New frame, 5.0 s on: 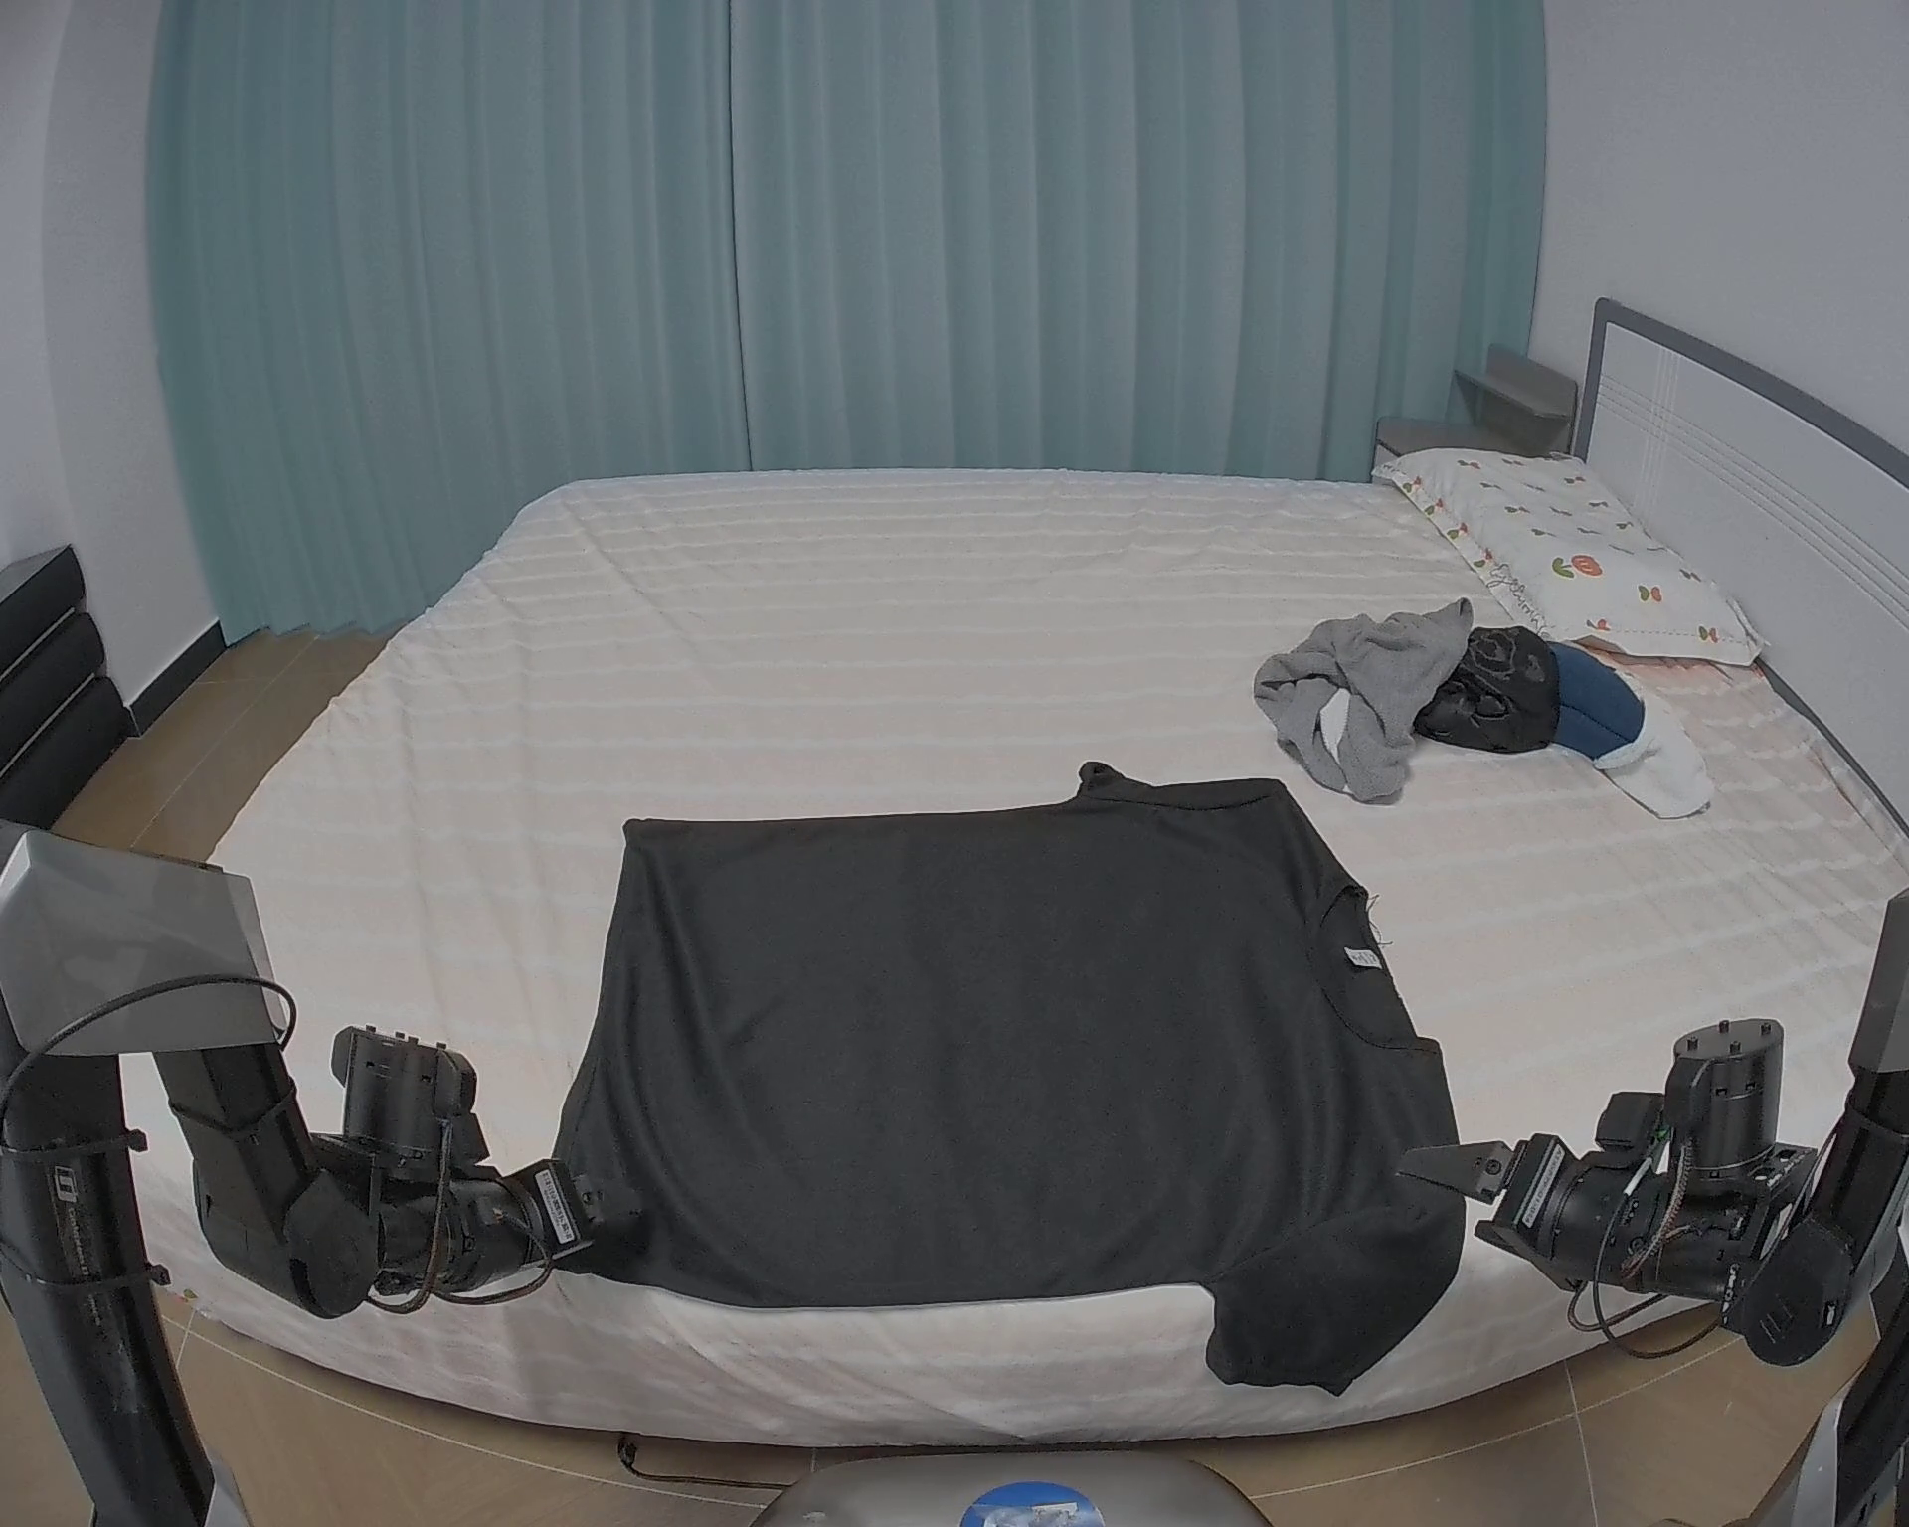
robot's left gripper: (549, 1242)/(638, 1205) (560, 1230)/(566, 1228) (554, 1226)/(560, 1223) (560, 1220)/(566, 1217) (558, 1219)/(564, 1215) (556, 1215)/(562, 1212) (556, 1217)/(562, 1213) (555, 1215)/(561, 1211) (555, 1216)/(561, 1213) (554, 1219)/(560, 1215) (534, 1233)/(540, 1230)
robot's right gripper: (1411, 1149)/(1483, 1214) (1411, 1152)/(1484, 1216) (1408, 1154)/(1483, 1217) (1404, 1137)/(1479, 1196) (1436, 1152)/(1440, 1155) (1429, 1059)/(1437, 1066) (1411, 1058)/(1477, 1117) (1395, 1194)/(1468, 1228) (1371, 1159)/(1437, 1205) (1414, 1199)/(1421, 1203) (1461, 1223)/(1464, 1225)

